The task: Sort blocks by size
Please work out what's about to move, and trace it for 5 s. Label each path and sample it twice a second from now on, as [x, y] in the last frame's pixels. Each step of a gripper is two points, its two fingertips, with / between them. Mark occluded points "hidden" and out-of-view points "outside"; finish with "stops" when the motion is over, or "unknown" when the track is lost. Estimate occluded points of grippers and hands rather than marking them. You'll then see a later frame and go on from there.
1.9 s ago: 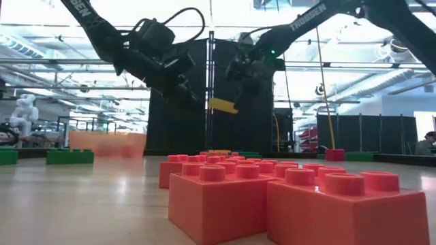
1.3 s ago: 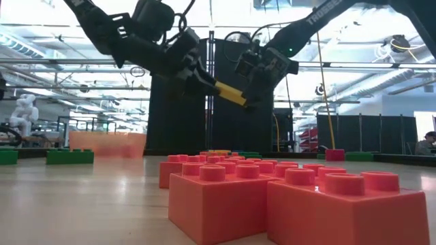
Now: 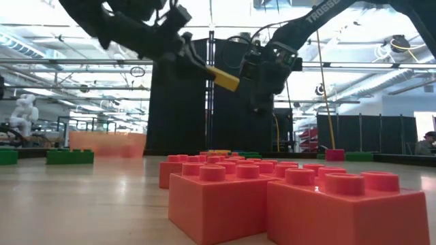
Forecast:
long yellow brick: [222, 78] [162, 78] [98, 61] [0, 38] hidden hidden hidden hidden hidden hidden hidden
robot's left gripper: [215, 75]/[215, 76] [152, 72]/[150, 72] [93, 57]/[89, 53] outside outside outside outside outside outside [112, 54]/[104, 51] [141, 70]/[135, 68]
robot's right gripper: [256, 94]/[251, 107] [254, 91]/[246, 104] [243, 89]/[234, 100] [232, 84]/[224, 95] [235, 82]/[226, 95] [241, 99]/[233, 111] [241, 97]/[233, 110] [241, 100]/[233, 113] [250, 134]/[249, 139] [286, 146]/[285, 147] [302, 131]/[302, 130]

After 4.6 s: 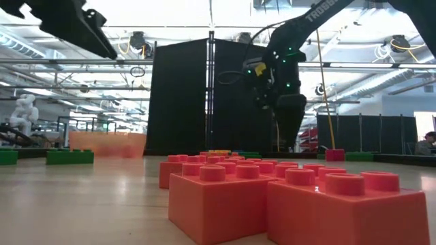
robot's left gripper: [117, 57]/[109, 56] [150, 65]/[145, 63] [171, 58]/[170, 56] [177, 53]/[177, 49] [181, 48]/[181, 44] stops
robot's right gripper: [292, 145]/[291, 146] [306, 131]/[306, 129] [330, 138]/[329, 136] [325, 139]/[326, 137] [318, 139]/[328, 139] [326, 152]/[332, 151] [324, 149]/[326, 149] [325, 153]/[328, 153] [324, 153]/[326, 153] [317, 144]/[319, 144] [327, 150]/[328, 149]

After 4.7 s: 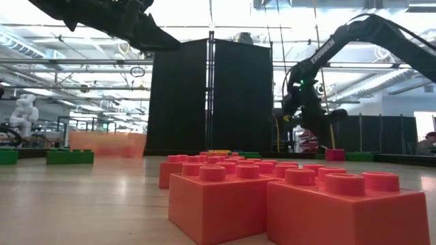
robot's right gripper: [326, 144]/[327, 143] [325, 147]/[326, 147] [322, 145]/[322, 145] [318, 149]/[318, 149] [323, 149]/[323, 149] [323, 148]/[323, 148] [328, 145]/[328, 145] [326, 148]/[326, 148] [320, 145]/[320, 145] [310, 147]/[310, 147] [281, 132]/[281, 132]

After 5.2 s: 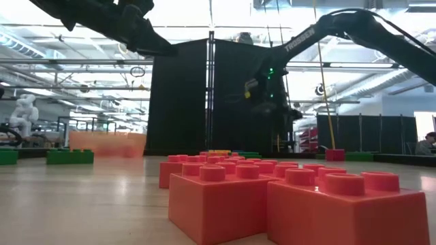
robot's left gripper: [178, 55]/[177, 52] [173, 64]/[173, 61] [174, 64]/[173, 61] [177, 57]/[176, 54] [180, 51]/[179, 48] [182, 44]/[182, 41] [206, 60]/[207, 56] [217, 71]/[219, 68] [212, 74]/[214, 72] stops
robot's right gripper: [284, 140]/[284, 140] [298, 158]/[298, 158] [319, 151]/[319, 151] [321, 146]/[321, 146] [330, 149]/[330, 149] [322, 145]/[322, 145] [330, 118]/[330, 118] [340, 134]/[340, 134] [341, 145]/[341, 145] [330, 144]/[330, 144] [274, 112]/[274, 112]

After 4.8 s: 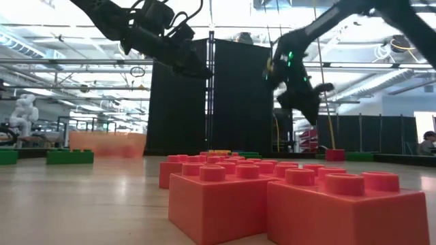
robot's right gripper: [316, 125]/[316, 125] [277, 120]/[277, 120] [313, 143]/[313, 143] [281, 145]/[281, 145] [242, 137]/[242, 137] [259, 154]/[259, 154] [273, 159]/[273, 159] [297, 136]/[297, 136] [316, 147]/[316, 147] [320, 153]/[320, 153] [322, 152]/[322, 152]

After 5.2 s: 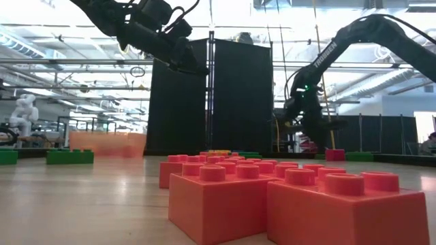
green brick: [328, 157] [305, 156] stops
robot's left gripper: [207, 74]/[209, 73] [211, 64]/[213, 63] [209, 72]/[211, 71] [210, 77]/[212, 75] [212, 70]/[214, 69] [212, 69]/[215, 68] [212, 66]/[214, 64] [212, 66]/[214, 64] [208, 74]/[210, 73] [205, 81]/[206, 79] [205, 81]/[206, 79]
robot's right gripper: [324, 152]/[324, 152] [308, 152]/[308, 152] [295, 140]/[295, 140] [301, 143]/[301, 143] [302, 150]/[302, 150] [298, 152]/[298, 152] [293, 152]/[293, 152] [255, 138]/[255, 138] [274, 153]/[274, 153] [297, 152]/[297, 152] [288, 153]/[288, 153]

